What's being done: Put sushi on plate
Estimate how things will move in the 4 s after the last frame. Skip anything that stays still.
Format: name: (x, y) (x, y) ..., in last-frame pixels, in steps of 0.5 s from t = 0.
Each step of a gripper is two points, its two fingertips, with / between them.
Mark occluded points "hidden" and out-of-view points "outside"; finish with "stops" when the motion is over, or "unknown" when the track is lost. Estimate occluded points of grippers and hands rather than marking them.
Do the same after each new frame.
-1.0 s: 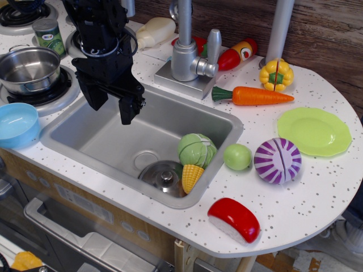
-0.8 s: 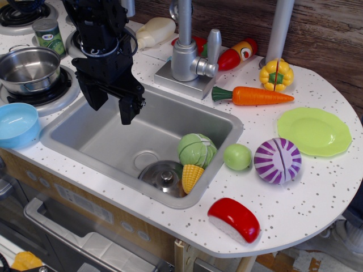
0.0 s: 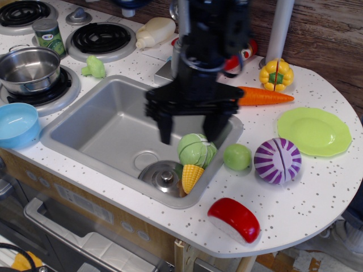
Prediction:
red and white toy sushi: (234, 220) (234, 220) (234, 220) (234, 220) (235, 225) (240, 208) (283, 145) (311, 127) (309, 120)
black robot gripper: (166, 142)/(210, 140) (213, 171)/(250, 156) (239, 204)/(272, 184) (223, 229)/(254, 206) (221, 242)/(247, 219) (224, 223)/(254, 205) (264, 155)/(299, 146) (292, 135)/(327, 130) (292, 127)/(325, 125)

